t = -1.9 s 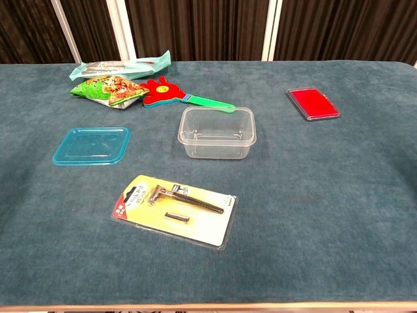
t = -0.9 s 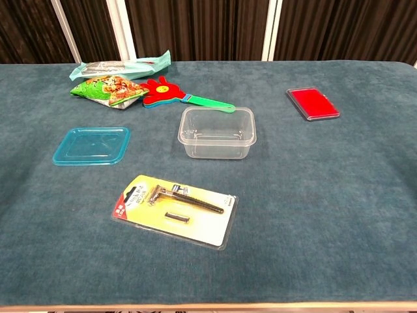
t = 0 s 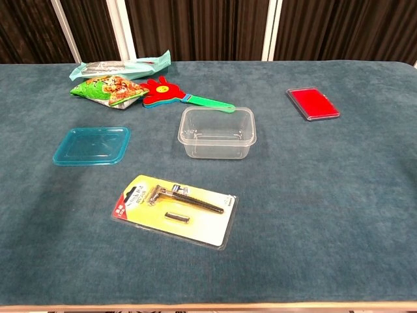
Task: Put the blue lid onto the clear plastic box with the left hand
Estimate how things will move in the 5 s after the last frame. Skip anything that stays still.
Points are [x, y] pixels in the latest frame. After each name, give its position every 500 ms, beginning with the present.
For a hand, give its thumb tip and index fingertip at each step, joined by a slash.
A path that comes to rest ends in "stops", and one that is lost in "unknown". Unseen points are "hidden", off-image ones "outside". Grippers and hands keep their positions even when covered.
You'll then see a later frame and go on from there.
blue plastic lid: [92, 146] [92, 146] [92, 146] [92, 146] [92, 146] [92, 146] [92, 146] [92, 146] [93, 146] [92, 138] [111, 109]
left robot hand: outside [14, 134]/[44, 74] [46, 153]/[76, 97] [66, 163]/[97, 110] [76, 167]/[108, 115] [77, 168]/[110, 117] [78, 169]/[111, 117] [79, 169]/[111, 119] [79, 170]/[111, 119] [79, 162]/[109, 111] [97, 135]/[125, 79]

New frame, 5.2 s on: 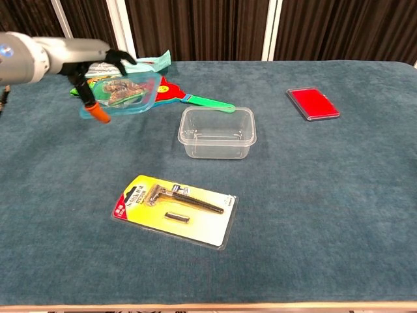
blue plastic lid: [122, 95] [185, 90] [210, 104] [209, 111] [212, 116] [216, 120] [216, 123] stops
left robot hand: [108, 121]/[136, 63] [173, 116]/[198, 60] [199, 129]/[219, 73] [200, 136]/[219, 81] [203, 140]/[223, 86] [207, 145]/[226, 91] [208, 147]/[227, 92] [208, 148]/[228, 94] [210, 148]/[228, 93] [209, 149]/[225, 95] [209, 151]/[224, 96]

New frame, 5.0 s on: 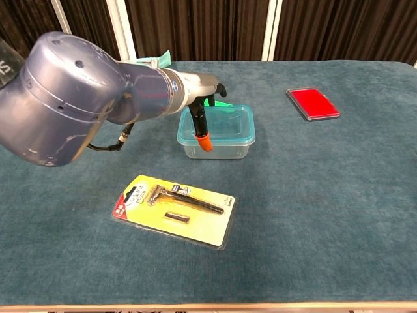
left robot hand: [209, 151]/[224, 96] [208, 151]/[225, 96] [203, 153]/[225, 99] [205, 146]/[232, 91] [215, 119]/[234, 83] [224, 86]/[226, 84] [233, 87]/[234, 86] [245, 95]/[246, 94] [247, 100]/[248, 99] [248, 105]/[249, 103] [248, 109]/[249, 107]

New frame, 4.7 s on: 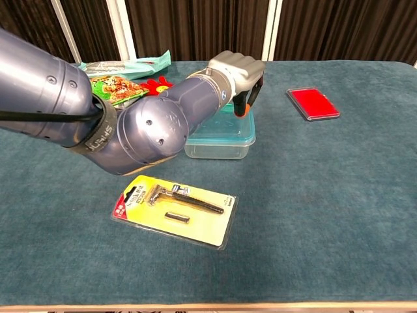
left robot hand: [248, 107]/[250, 105] [248, 110]/[249, 108] [247, 113]/[248, 111] [247, 115]/[248, 113] [245, 116]/[247, 114] [248, 111]/[249, 109] [251, 93]/[252, 92] [205, 107]/[207, 106] [222, 119]/[225, 117] [235, 130]/[238, 129] [241, 136]/[243, 134]

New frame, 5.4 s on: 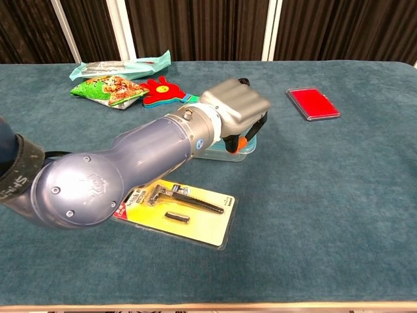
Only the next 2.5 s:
blue plastic lid: [219, 127] [220, 127] [216, 126] [212, 121] stops
clear plastic box: [218, 133] [219, 133] [215, 132] [211, 128] stops
left robot hand: [245, 140]/[248, 138] [244, 143]/[247, 141] [239, 138]/[242, 136] [186, 106]/[192, 92] [76, 59]/[88, 13] outside

